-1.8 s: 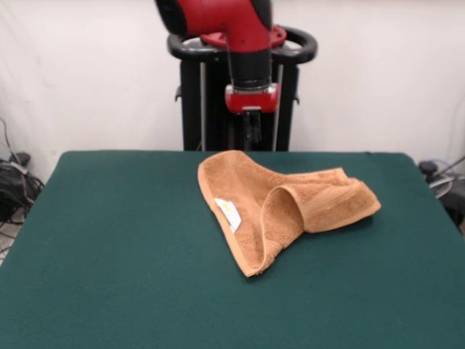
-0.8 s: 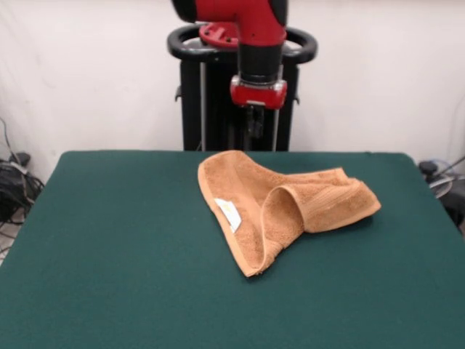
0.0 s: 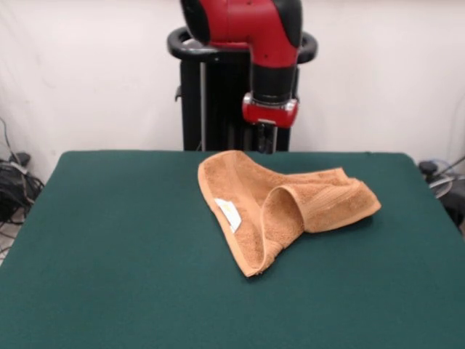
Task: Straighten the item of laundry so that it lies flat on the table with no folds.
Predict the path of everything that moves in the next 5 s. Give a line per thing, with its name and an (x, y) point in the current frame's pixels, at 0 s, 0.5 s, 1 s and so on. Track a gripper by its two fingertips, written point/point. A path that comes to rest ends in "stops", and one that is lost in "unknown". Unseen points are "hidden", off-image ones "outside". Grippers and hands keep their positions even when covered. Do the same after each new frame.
gripper: (267, 149)/(267, 149) (268, 168)/(268, 168) (275, 184)/(275, 184) (274, 186)/(274, 186) (261, 175)/(261, 175) (253, 134)/(253, 134) (263, 125)/(263, 125) (263, 135)/(263, 135) (253, 148)/(253, 148) (245, 156)/(245, 156) (246, 160)/(246, 160)

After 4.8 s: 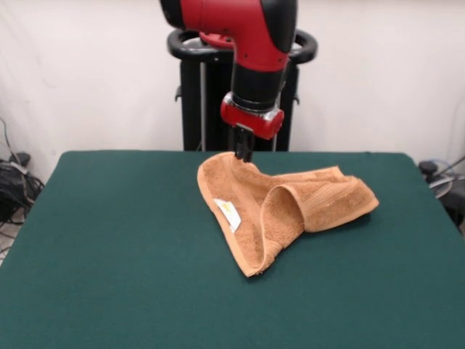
gripper: (245, 159)/(245, 159) (245, 163)/(245, 163) (246, 169)/(246, 169) (246, 178)/(246, 178) (253, 194)/(253, 194) stops

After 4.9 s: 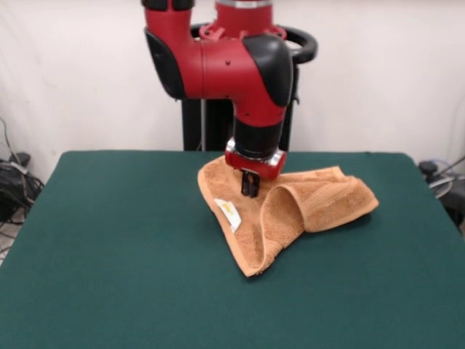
orange towel: (278, 204) (277, 205) (271, 207) (250, 216) (217, 232) (199, 242) stops
gripper: (251, 194)/(251, 194) (250, 194)/(250, 194) (241, 197)/(241, 197) (212, 213)/(212, 213) (177, 233)/(177, 233) (140, 249)/(140, 249) (118, 254)/(118, 254) (104, 258)/(104, 258) (124, 237)/(124, 237) (185, 213)/(185, 213) (199, 219)/(199, 219)

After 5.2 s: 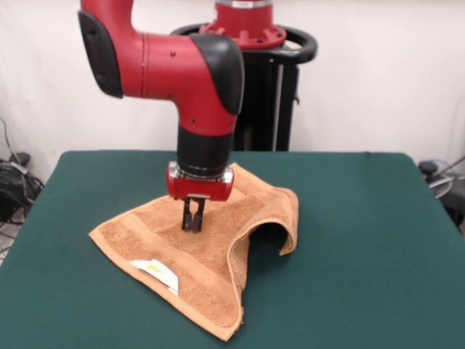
orange towel: (199, 242) (198, 241) (198, 241) (198, 241) (198, 241) (197, 242) (192, 250) (184, 268) (167, 283) (164, 286) (164, 286)
gripper: (195, 229)/(195, 229) (194, 232)/(194, 232) (194, 232)/(194, 232) (194, 233)/(194, 233) (194, 234)/(194, 234) (193, 234)/(193, 234) (184, 244)/(184, 244) (163, 265)/(163, 265) (137, 288)/(137, 288) (112, 309)/(112, 309) (95, 317)/(95, 317)

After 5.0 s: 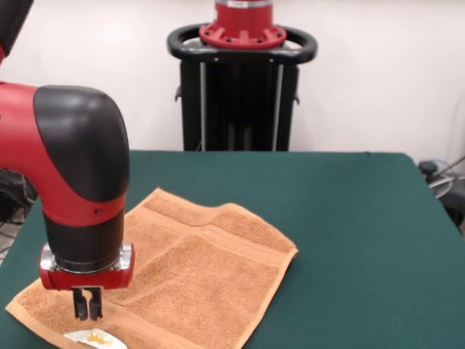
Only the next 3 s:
gripper: (97, 316)/(97, 316) (99, 292)/(99, 292) (134, 226)/(134, 226) (174, 210)/(174, 210) (194, 214)/(194, 214) (205, 218)/(205, 218) (234, 209)/(234, 209)

